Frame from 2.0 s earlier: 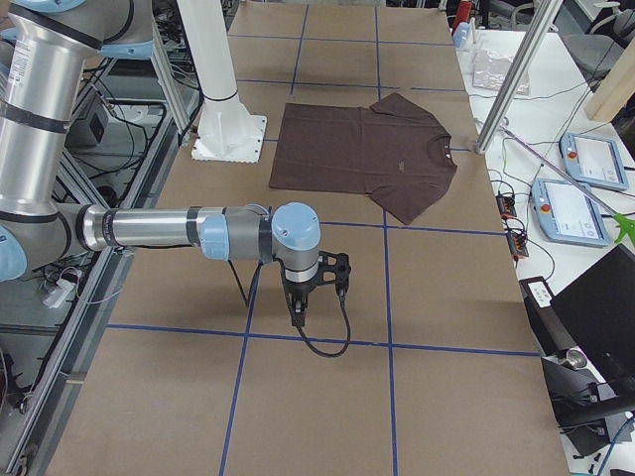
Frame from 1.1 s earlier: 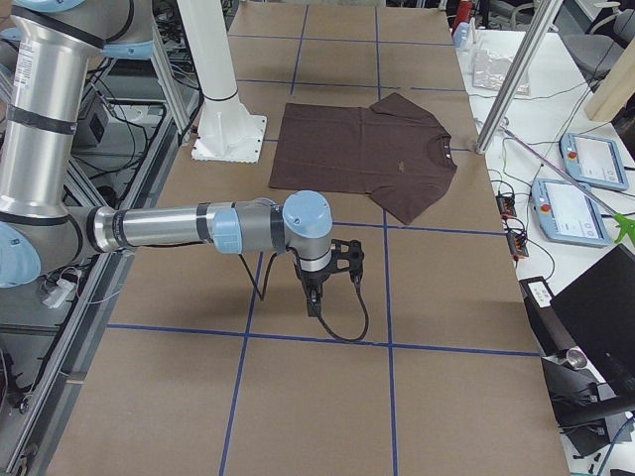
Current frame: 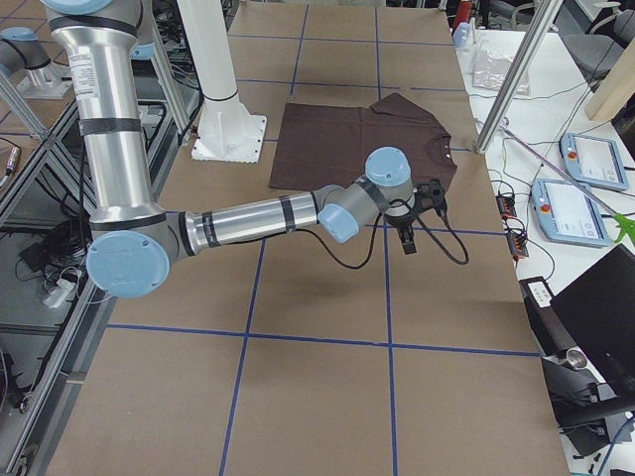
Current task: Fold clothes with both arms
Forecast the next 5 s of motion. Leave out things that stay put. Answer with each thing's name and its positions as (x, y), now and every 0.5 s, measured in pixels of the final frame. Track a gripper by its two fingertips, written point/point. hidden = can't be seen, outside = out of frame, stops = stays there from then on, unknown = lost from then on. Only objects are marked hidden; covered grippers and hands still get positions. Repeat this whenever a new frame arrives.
robot's right gripper: (403, 219)/(410, 249) (421, 189)/(423, 213) (411, 197)/(412, 211) (408, 207)/(408, 219) (406, 214)/(407, 225) (407, 217)/(407, 227) (410, 214)/(410, 214) (415, 194)/(415, 194) (412, 169)/(412, 169) (411, 163)/(411, 164) (412, 149)/(411, 160)

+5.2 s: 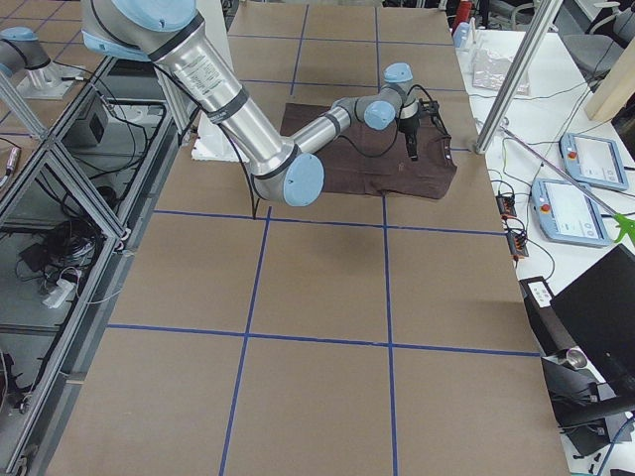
robot's left gripper: outside/(386, 8) (407, 36)/(399, 44) (409, 62)/(407, 69) (404, 80)/(403, 87) (399, 87)/(399, 93) (398, 90)/(398, 96) (397, 91)/(398, 97) (397, 93)/(398, 97) (397, 93)/(397, 97) (397, 95)/(397, 96) (399, 100)/(399, 100)
robot's right gripper: (414, 145)/(414, 160) (420, 161)/(425, 182) (415, 183)/(422, 206) (413, 187)/(421, 211) stops

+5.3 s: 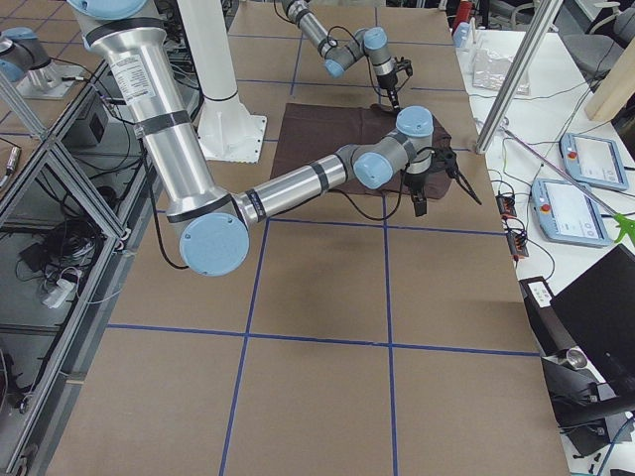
robot's left gripper: (397, 112)/(397, 112) (395, 122)/(396, 122) (391, 112)/(391, 120) (374, 98)/(372, 106) (337, 98)/(333, 105) (307, 98)/(305, 104) (290, 102)/(290, 109) stops
robot's right gripper: (412, 190)/(418, 214) (412, 190)/(419, 214) (408, 184)/(412, 207) (370, 158)/(369, 181) (315, 148)/(308, 169) (286, 149)/(278, 169) (284, 148)/(276, 168) (285, 148)/(277, 168) (285, 148)/(276, 168) (280, 160)/(273, 175) (275, 173)/(268, 186)

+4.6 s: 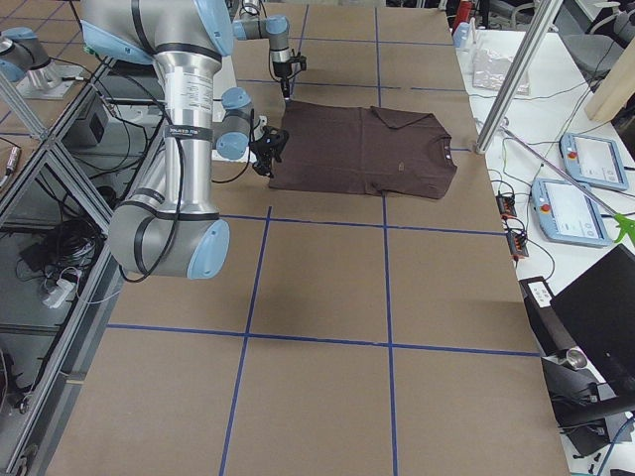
dark brown T-shirt: (362, 151) (362, 151) (362, 151) (362, 151) (362, 151) (360, 149) (356, 146) (344, 141) (337, 140) (347, 141) (356, 143)
robot's left gripper: (288, 105)/(288, 106) (291, 105)/(291, 105) (292, 104)/(292, 105) (293, 104)/(293, 104) (293, 104)/(293, 104) (294, 104)/(294, 104) (290, 86)/(290, 87) (275, 49)/(275, 50) (305, 58)/(305, 58) (355, 55)/(355, 55) (378, 67)/(378, 68)
robot's right gripper: (279, 162)/(272, 177) (274, 175)/(267, 188) (273, 180)/(266, 191) (273, 180)/(267, 189) (272, 181)/(268, 188) (271, 184)/(271, 184) (265, 160)/(265, 160) (253, 124)/(253, 125) (274, 125)/(273, 125) (309, 133)/(309, 133) (334, 144)/(334, 145)

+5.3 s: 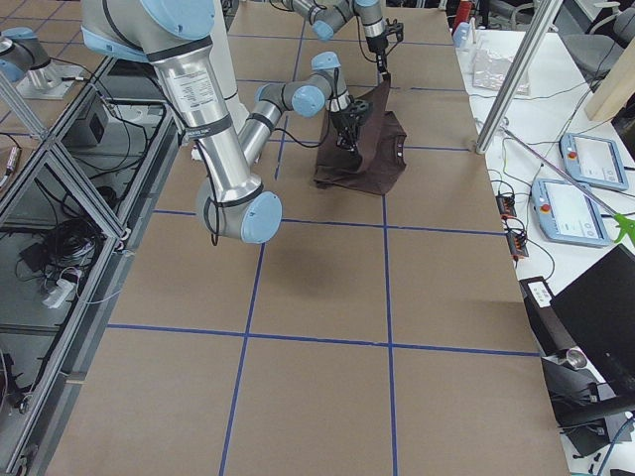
robot's left gripper: (385, 79)/(385, 79) (395, 94)/(395, 95) (395, 101)/(395, 102) (392, 96)/(390, 103) (373, 80)/(368, 90) (346, 89)/(344, 94) (334, 98)/(333, 103) (330, 102)/(330, 106) stops
robot's right gripper: (354, 155)/(354, 155) (374, 176)/(374, 176) (377, 184)/(377, 185) (379, 174)/(375, 183) (378, 155)/(372, 173) stops

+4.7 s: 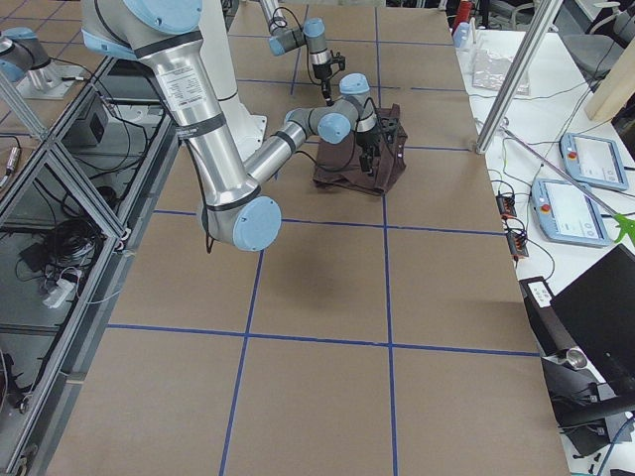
dark brown T-shirt: (360, 149) (371, 141) (382, 134) (392, 128) stops
robot's left gripper: (330, 105)/(329, 106) (340, 99)/(340, 99) (381, 88)/(381, 88) (417, 91)/(417, 92) (424, 81)/(423, 88) (414, 74)/(409, 84) (407, 78)/(404, 88) stops
robot's right gripper: (377, 157)/(371, 175) (377, 157)/(371, 175) (377, 156)/(371, 174) (373, 148)/(367, 166) (365, 140)/(359, 158) (378, 134)/(372, 151) (386, 141)/(380, 153) (379, 149)/(375, 159) (374, 152)/(370, 161) stops

